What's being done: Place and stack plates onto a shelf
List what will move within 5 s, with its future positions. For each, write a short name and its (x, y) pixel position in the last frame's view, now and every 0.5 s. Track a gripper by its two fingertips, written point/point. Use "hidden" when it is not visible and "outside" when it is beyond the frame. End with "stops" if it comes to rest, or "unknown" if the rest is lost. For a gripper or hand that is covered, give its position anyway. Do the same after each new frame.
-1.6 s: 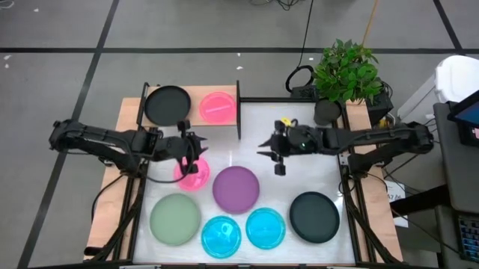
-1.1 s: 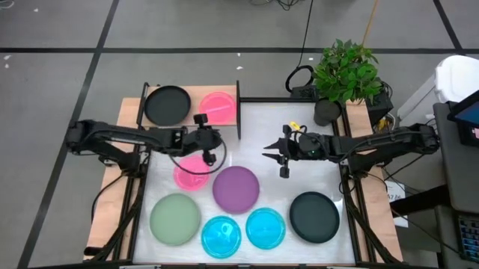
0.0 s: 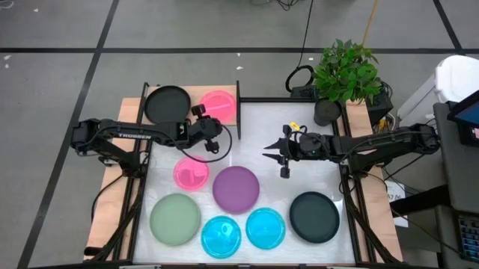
purple plate: (236, 190) (236, 190) (236, 190) (236, 190) (236, 190) (236, 190) (236, 190) (236, 190) (235, 187) (237, 185) (235, 180)
robot's left gripper: (215, 119)/(217, 123) (213, 119)/(215, 123) (212, 138)/(213, 143) (210, 165)/(210, 170) (209, 183)/(209, 188) (218, 199)/(216, 207) (220, 202)/(216, 215) (222, 198)/(217, 207) (218, 199)/(217, 200) (220, 202)/(219, 202) (215, 196)/(214, 197)
robot's right gripper: (262, 154)/(263, 149) (262, 154)/(263, 149) (263, 155)/(263, 150) (265, 165)/(265, 160) (263, 182)/(263, 177) (262, 189)/(262, 184) (262, 192)/(262, 187) stops

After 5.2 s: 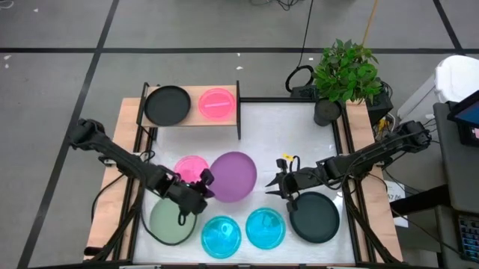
purple plate: (233, 176) (222, 148) (210, 121) (189, 100) (168, 93) (166, 98) (168, 102) (168, 101) (168, 101) (168, 105) (168, 105)
robot's left gripper: (213, 194)/(213, 194) (208, 172)/(208, 173) (199, 144)/(199, 144) (185, 120)/(185, 120) (167, 119)/(167, 119) (168, 120)/(168, 120) (170, 119)/(171, 120) (170, 117)/(170, 118) (172, 115)/(172, 117) (173, 121)/(173, 122) (172, 120)/(174, 124)
robot's right gripper: (265, 192)/(264, 187) (265, 192)/(264, 187) (263, 182)/(263, 177) (262, 177)/(262, 172) stops

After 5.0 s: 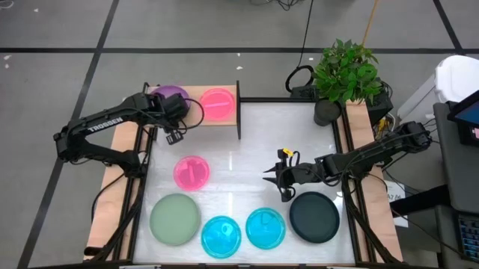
translucent blue plate: (266, 228) (266, 228) (266, 228) (266, 228) (266, 228) (266, 228) (265, 225) (264, 219) (263, 213) (258, 188) (251, 159)
robot's left gripper: (172, 120)/(174, 124) (171, 116)/(175, 123) (183, 136)/(187, 144) (201, 160)/(202, 169) (207, 167)/(208, 176) (209, 167)/(210, 176) (209, 167)/(210, 176) (209, 167)/(210, 176) (209, 167)/(209, 176) (208, 167)/(208, 176) (203, 168)/(204, 177)
robot's right gripper: (262, 177)/(262, 172) (262, 177)/(262, 172) (264, 189)/(264, 184) (277, 218)/(275, 213) (281, 240)/(279, 235) (283, 247)/(281, 241) (284, 242)/(282, 238) (282, 238)/(281, 238) (275, 229)/(275, 229) (270, 207)/(270, 207) (262, 175)/(262, 175)

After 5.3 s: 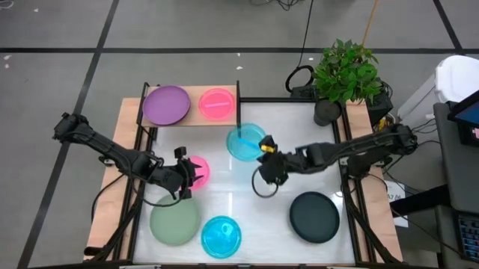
translucent blue plate: (247, 142) (237, 123) (226, 104) (220, 104) (219, 104) (217, 108) (217, 109) (217, 105) stops
robot's left gripper: (202, 167)/(202, 176) (203, 167)/(204, 175) (205, 167)/(207, 175) (206, 167)/(207, 175) (206, 167)/(207, 176) (206, 167)/(207, 176) (206, 167)/(207, 176) (206, 167)/(207, 176) (206, 168)/(207, 176) (205, 171)/(206, 180) (203, 180)/(204, 189)
robot's right gripper: (256, 158)/(256, 158) (250, 132)/(250, 132) (236, 120)/(236, 120) (229, 120)/(229, 120) (228, 120)/(228, 120) (228, 120)/(228, 118) (227, 118)/(226, 114) (226, 107)/(227, 102) (229, 119)/(230, 114) (257, 156)/(257, 150) (278, 190)/(278, 185)

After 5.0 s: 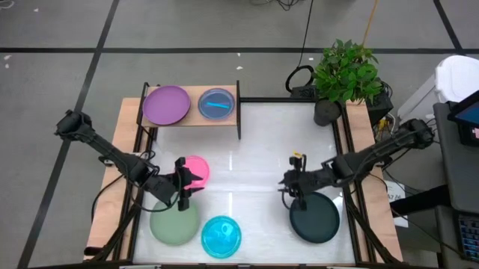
dark green plate: (314, 217) (314, 217) (314, 217) (314, 217) (311, 216) (296, 209) (281, 202) (262, 194) (252, 185) (244, 182) (243, 182)
robot's left gripper: (203, 180)/(204, 189) (201, 188)/(201, 196) (204, 193)/(205, 201) (206, 192)/(206, 201) (206, 192)/(206, 201) (206, 192)/(206, 201) (208, 191)/(208, 200) (213, 186)/(212, 195) (217, 182)/(213, 195) (221, 182)/(215, 190) (223, 184)/(218, 188)
robot's right gripper: (278, 190)/(278, 185) (292, 213)/(292, 208) (308, 236)/(309, 231) (314, 251)/(313, 245) (318, 248)/(318, 244) (318, 241)/(318, 241) (297, 225)/(297, 225) (278, 212)/(278, 212) (271, 202)/(271, 202) (263, 196)/(263, 196) (262, 196)/(262, 196)

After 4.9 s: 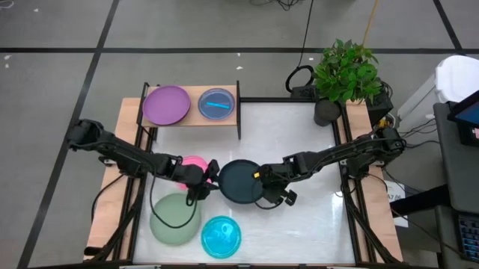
dark green plate: (242, 182) (243, 185) (240, 184) (242, 181) (244, 176) (242, 161) (219, 140) (194, 118) (170, 98) (169, 101) (167, 104)
robot's left gripper: (223, 183)/(218, 188) (224, 189)/(221, 192) (221, 193)/(220, 193) (224, 191)/(223, 191) (227, 188)/(227, 189) (224, 176)/(223, 176) (212, 154)/(212, 155) (189, 124)/(189, 125) (170, 116)/(170, 117) (168, 120)/(168, 120) (169, 118)/(170, 122)
robot's right gripper: (262, 195)/(262, 195) (263, 199)/(263, 199) (258, 195)/(257, 195) (246, 200)/(241, 191) (248, 189)/(244, 176) (262, 180)/(262, 166) (267, 186)/(267, 173) stops

